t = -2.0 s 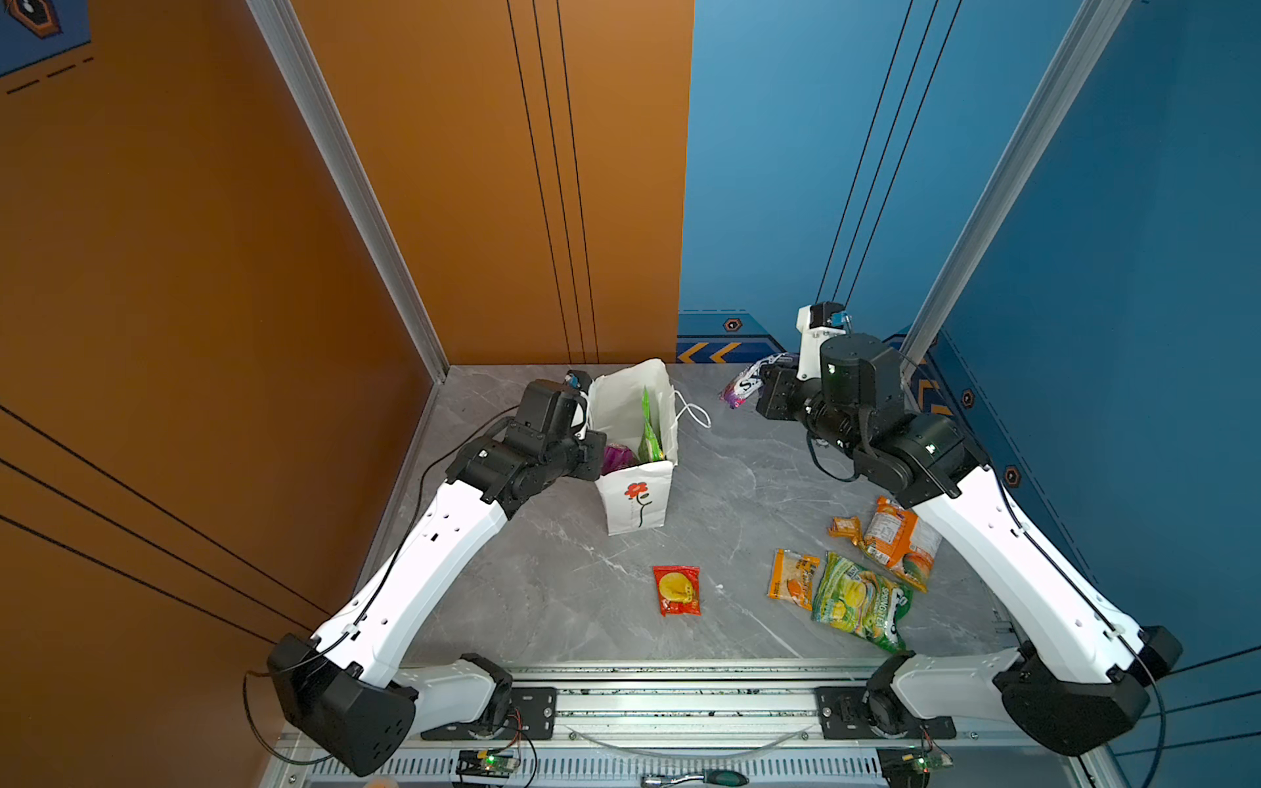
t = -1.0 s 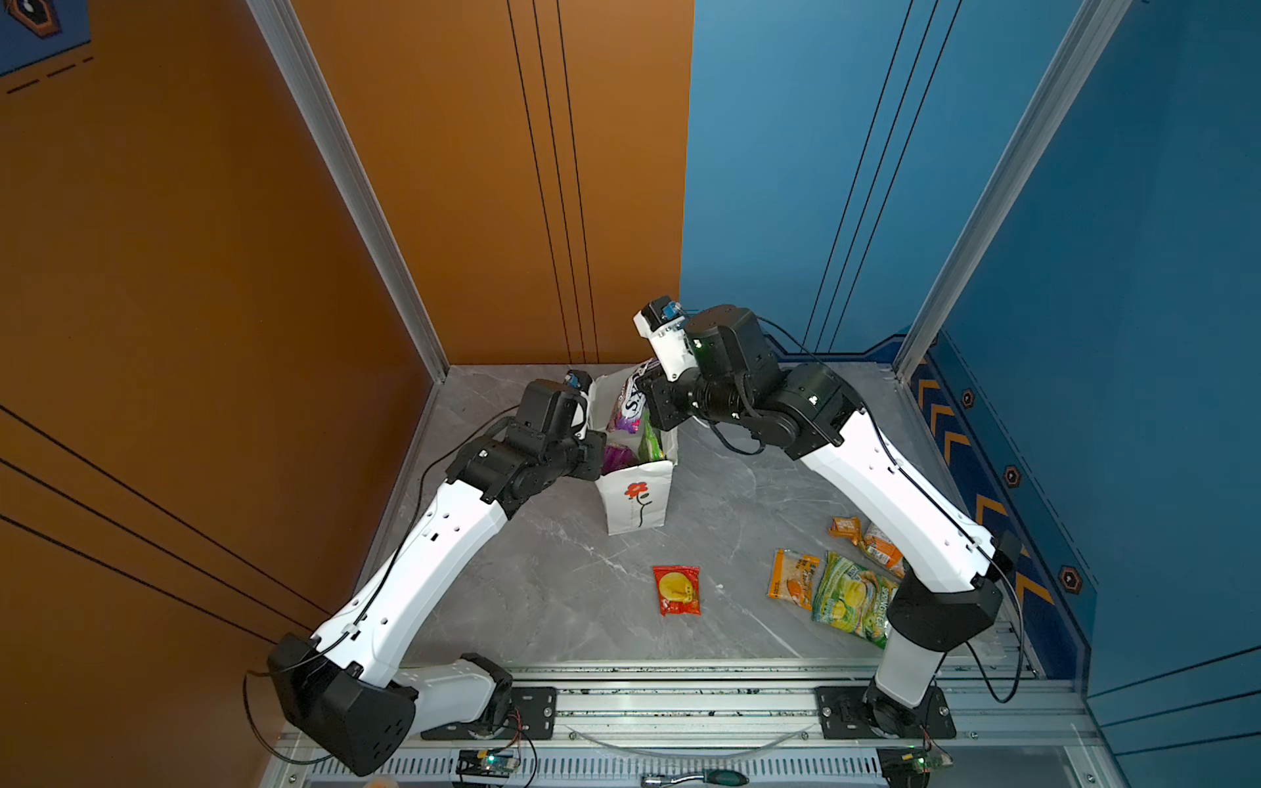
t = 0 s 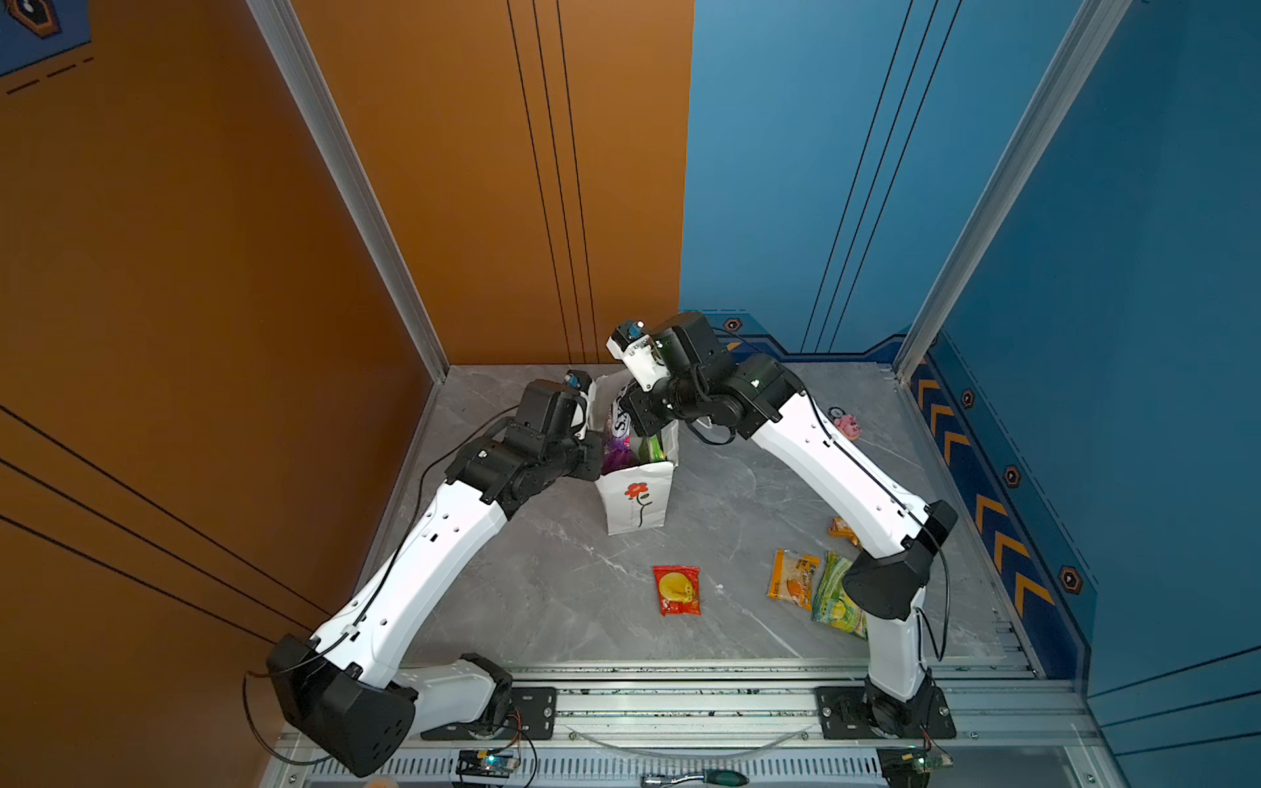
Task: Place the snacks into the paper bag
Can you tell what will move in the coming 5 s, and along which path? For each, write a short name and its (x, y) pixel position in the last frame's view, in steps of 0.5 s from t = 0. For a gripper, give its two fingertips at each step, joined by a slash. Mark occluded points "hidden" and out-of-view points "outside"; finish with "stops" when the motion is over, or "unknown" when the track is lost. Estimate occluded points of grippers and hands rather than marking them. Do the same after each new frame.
orange and white snack bag: hidden hidden (900, 542) (900, 542) (900, 542) (900, 542) (900, 542) (900, 541) (899, 540) (870, 526) (839, 513)
tiny orange snack cup: (845, 528) hidden hidden hidden (845, 528) (845, 528) (845, 528) (845, 528) (845, 528) (825, 511) (800, 479)
robot's right gripper: (623, 404)/(624, 404) (626, 410)/(627, 409) (621, 415)/(622, 415) (608, 422)/(630, 413) (653, 385)/(684, 376) (696, 424)/(738, 419) (807, 459)/(851, 475) (898, 511)/(936, 557) (896, 524)/(929, 570) (858, 512)/(890, 552) (796, 497)/(829, 531)

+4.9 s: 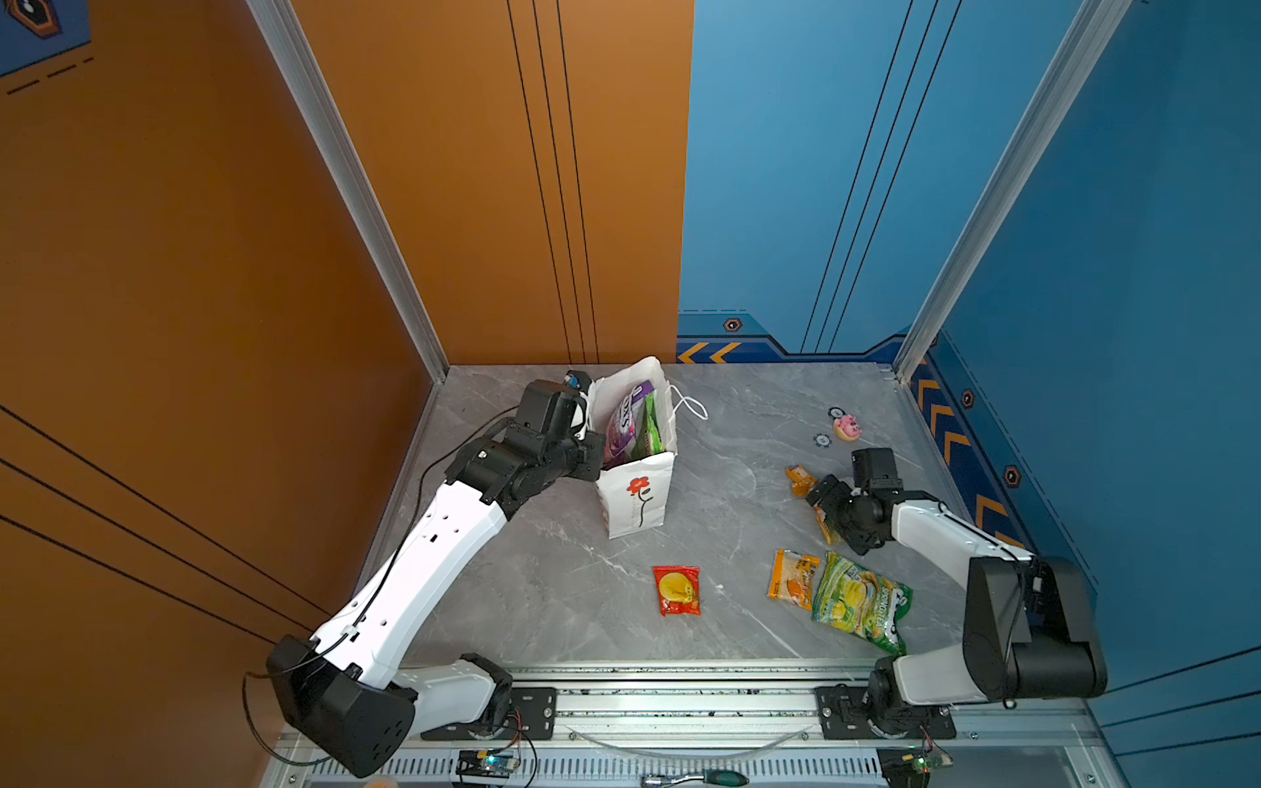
orange and white snack bag: (839, 514) (837, 506) (839, 506) (839, 505) (833, 498) (823, 492) (820, 492) (822, 491) (818, 482) (811, 464) (799, 435)
robot's right gripper: (810, 499)/(842, 534) (795, 474)/(830, 504) (858, 489)/(883, 528) (859, 509)/(874, 536) (848, 514)/(853, 523) (836, 511)/(838, 513) (834, 497)/(836, 499) (833, 491)/(835, 493) (835, 479)/(837, 481) (828, 457)/(830, 458) (816, 423)/(819, 424)

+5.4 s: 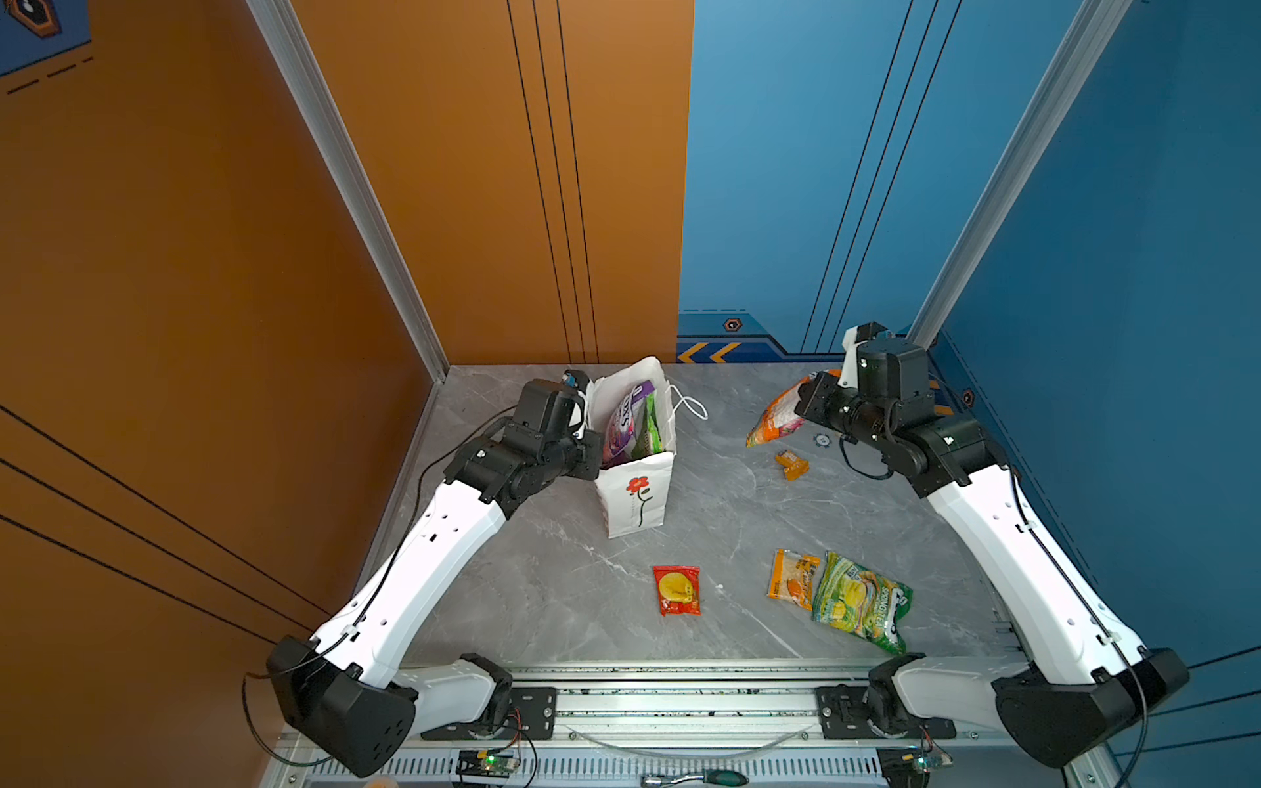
orange and white snack bag: (788, 408) (722, 359) (661, 369) (621, 386) (619, 408) (617, 421) (617, 427) stops
robot's right gripper: (801, 389)/(802, 390) (733, 343)/(734, 343) (650, 340)/(651, 340) (620, 375)/(621, 375) (619, 394)/(620, 394) (622, 407)/(623, 407) (616, 420)/(617, 420) (612, 427)/(613, 427) (605, 425)/(630, 421) (643, 398)/(675, 394) (706, 413)/(738, 416)

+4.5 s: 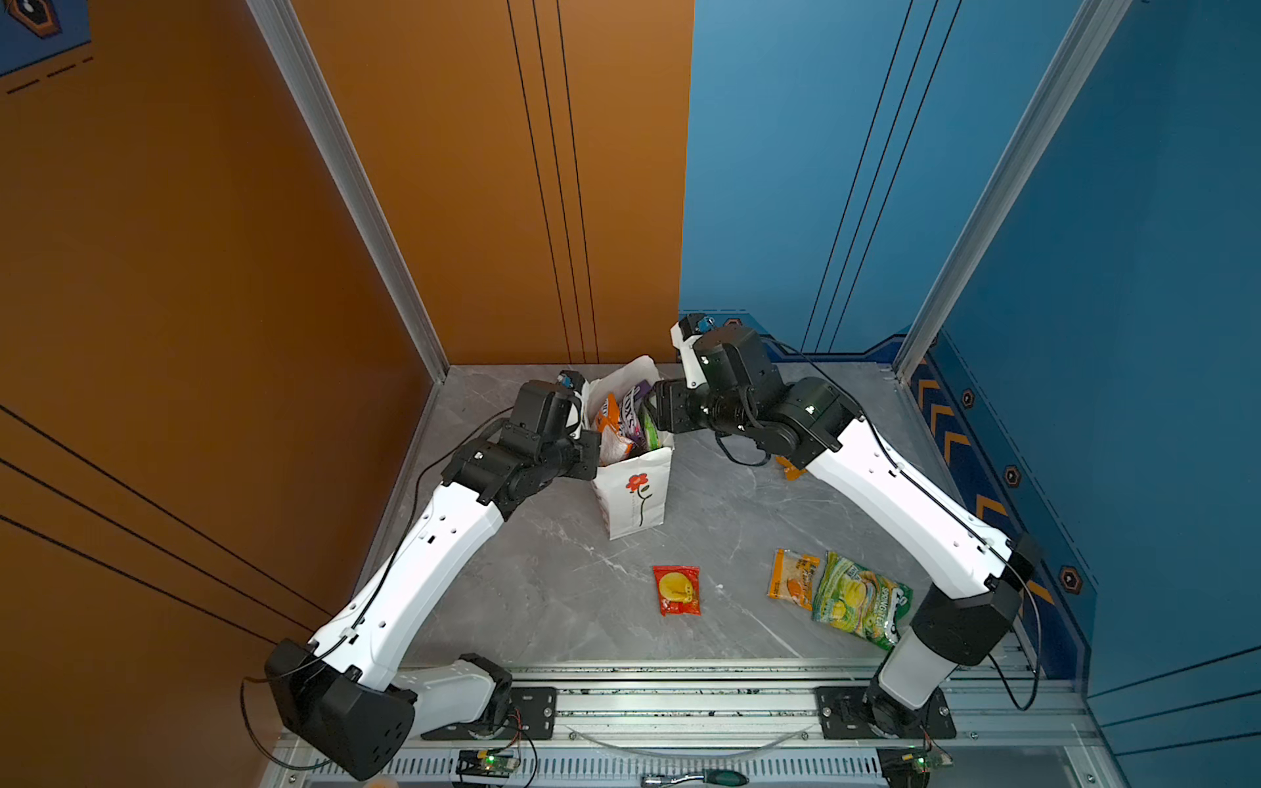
green and yellow snack bag: (861, 601) (861, 601) (861, 601) (861, 601) (861, 601) (856, 597) (836, 578) (816, 559) (798, 542) stops
small orange snack packet: (794, 577) (794, 577) (794, 577) (794, 577) (794, 577) (791, 576) (773, 567) (752, 555) (733, 544) stops
robot's right gripper: (645, 399)/(678, 395) (712, 414)/(744, 417) (782, 433)/(821, 448) (814, 504)/(855, 533) (816, 568)/(866, 602) (818, 582)/(864, 621) (789, 559)/(834, 591) (753, 529)/(797, 554) (795, 509)/(840, 537) (814, 546)/(847, 570) (812, 556)/(832, 572)

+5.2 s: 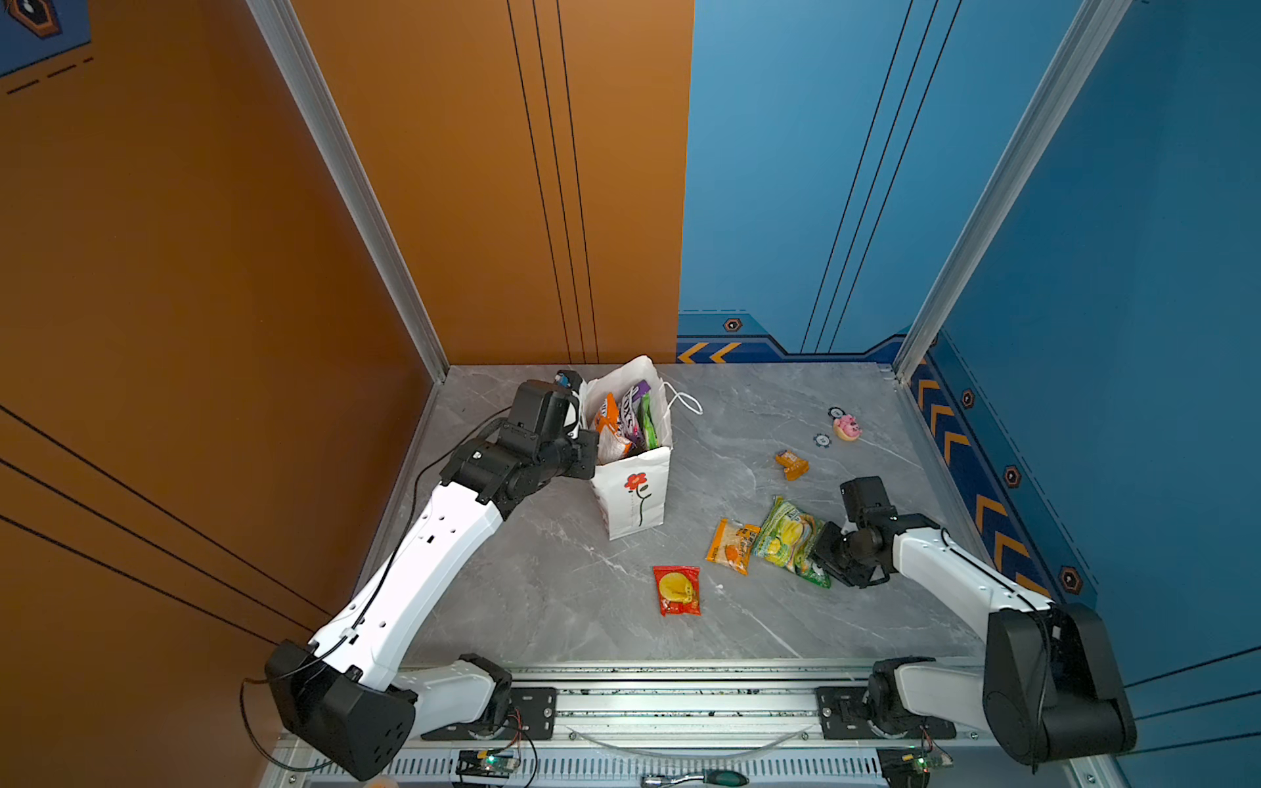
green and yellow snack bag: (796, 540) (792, 536) (802, 536) (808, 528) (810, 509) (809, 456) (797, 404) (750, 370) (680, 365) (632, 397) (620, 414)
robot's right gripper: (810, 558)/(826, 570) (813, 555)/(813, 556) (824, 551)/(825, 551) (832, 543)/(832, 544) (828, 515)/(829, 516) (820, 479)/(821, 479) (818, 413)/(819, 414) (772, 373)/(772, 374) (690, 372)/(691, 372) (643, 398)/(644, 398) (636, 415)/(637, 414)

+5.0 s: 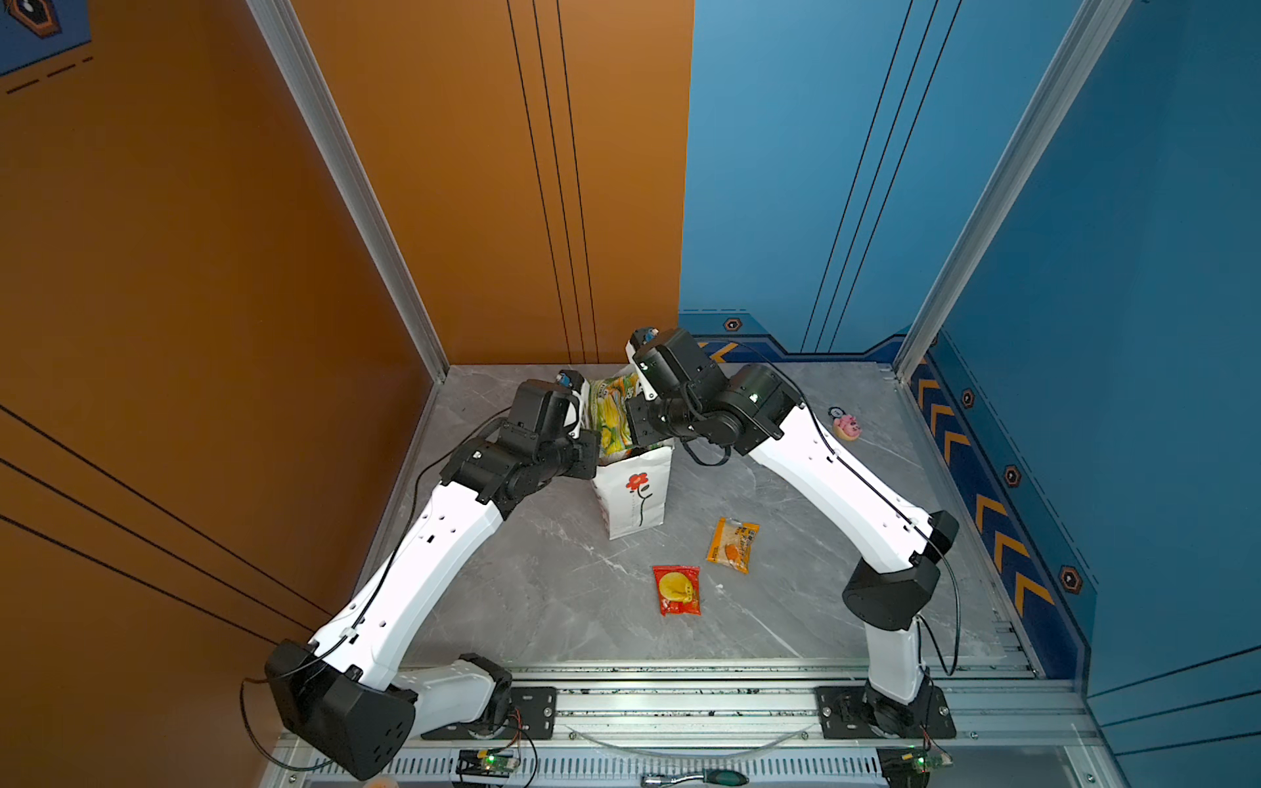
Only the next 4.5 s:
robot's right gripper: (636, 415)/(637, 414) (633, 420)/(634, 419) (646, 417)/(647, 417) (631, 430)/(632, 429) (615, 434)/(616, 433) (601, 433)/(602, 433) (611, 424)/(612, 424) (596, 422)/(601, 422) (593, 405)/(617, 405) (678, 394)/(712, 394)

